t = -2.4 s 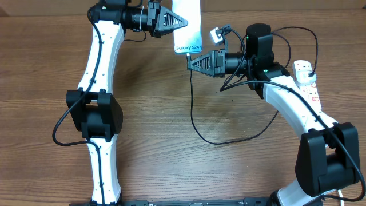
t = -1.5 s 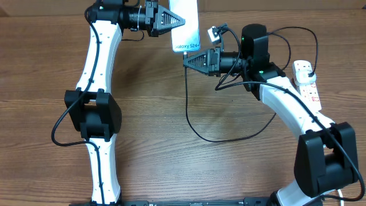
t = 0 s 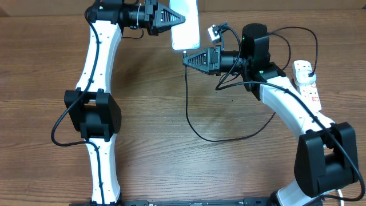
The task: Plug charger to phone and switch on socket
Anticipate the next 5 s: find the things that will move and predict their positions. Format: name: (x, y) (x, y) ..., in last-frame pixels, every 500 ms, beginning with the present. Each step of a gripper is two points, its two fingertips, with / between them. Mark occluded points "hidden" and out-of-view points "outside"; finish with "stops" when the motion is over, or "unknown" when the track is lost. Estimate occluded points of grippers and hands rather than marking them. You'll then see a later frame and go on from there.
Galaxy smartphone: (185, 22) (183, 21) (183, 21) (183, 21) (183, 21) (184, 22) (184, 22) (184, 22) (182, 22) (176, 60) (180, 78)
black charger cable plug: (185, 55) (185, 54) (185, 54) (185, 54) (185, 54) (186, 54) (186, 53) (186, 53) (186, 54) (177, 88) (180, 103)
robot's left gripper: (183, 19)/(183, 19) (182, 18)/(182, 18) (182, 18)/(182, 18) (182, 18)/(182, 18) (182, 18)/(182, 18) (183, 19)/(183, 18) (184, 19)/(184, 19) (184, 19)/(184, 19) (181, 21)/(181, 21) (176, 60)/(176, 60) (180, 77)/(180, 77)
robot's right gripper: (185, 62)/(185, 62) (185, 61)/(185, 61) (185, 60)/(185, 60) (185, 60)/(185, 60) (185, 60)/(185, 60) (185, 60)/(185, 60) (185, 60)/(185, 60) (186, 57)/(186, 58) (187, 59)/(193, 69) (201, 89)/(219, 101) (205, 96)/(226, 106)

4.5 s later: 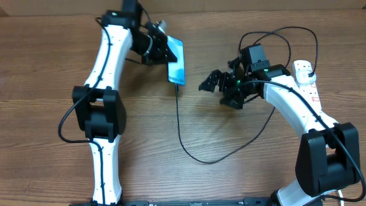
Galaxy smartphone: (176, 60) (180, 78) (181, 81) (183, 80) (176, 85) stops
black charger cable plug: (177, 88) (180, 103) (181, 106) (183, 105) (177, 108) stops
robot's left gripper: (176, 60)/(176, 60) (180, 77)/(180, 77) (174, 84)/(182, 80) (164, 85)/(183, 79) (165, 84)/(173, 82) (159, 83)/(178, 77) (125, 28)/(154, 28) (118, 38)/(148, 38) stops
robot's right gripper: (201, 89)/(219, 101) (205, 96)/(226, 106) (206, 99)/(228, 109) (208, 101)/(230, 111) (208, 101)/(230, 111) (220, 102)/(243, 113) (294, 74)/(320, 91) (345, 70)/outside (337, 77)/(357, 98) (322, 84)/(340, 104) (320, 84)/(337, 104)

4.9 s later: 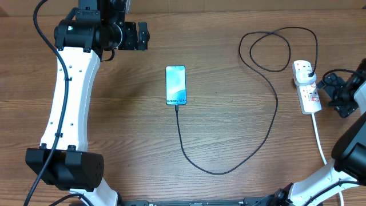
robot's right gripper: (320, 85)/(337, 105) (316, 85)/(332, 105) (315, 84)/(331, 104) (314, 83)/(330, 103) (313, 83)/(330, 103) (313, 83)/(330, 102) (313, 84)/(329, 103) (311, 85)/(327, 104) (316, 80)/(333, 101) (326, 79)/(344, 104) (279, 94)/(305, 110)

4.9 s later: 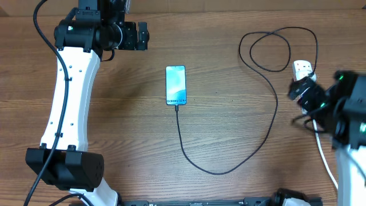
robot's right gripper: (288, 87)/(312, 106) (269, 124)/(297, 138) (266, 129)/(293, 143) (266, 129)/(293, 143) (266, 125)/(294, 137) (266, 122)/(294, 133) (264, 119)/(293, 126) (269, 126)/(301, 125) (268, 127)/(298, 124) (263, 119)/(295, 113) (260, 114)/(292, 107)

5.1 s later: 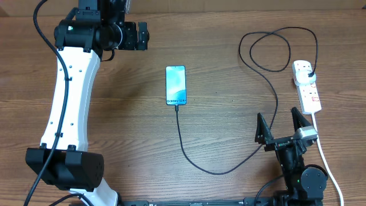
robot's left gripper: (118, 38)/(147, 38) (118, 38)/(147, 38) (118, 38)/(147, 38) (118, 38)/(147, 38) (118, 38)/(147, 38) (117, 37)/(147, 38) (112, 57)/(142, 56) (101, 91)/(134, 92) (94, 121)/(129, 123) (93, 124)/(129, 128) (97, 125)/(131, 130)

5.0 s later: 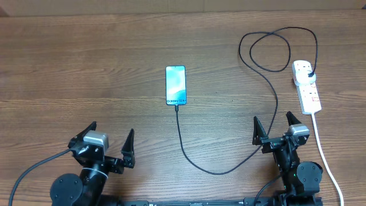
robot's left gripper: (97, 125)/(131, 130) (97, 121)/(130, 125) (92, 114)/(126, 115) (88, 119)/(118, 115) (90, 124)/(120, 119) stops

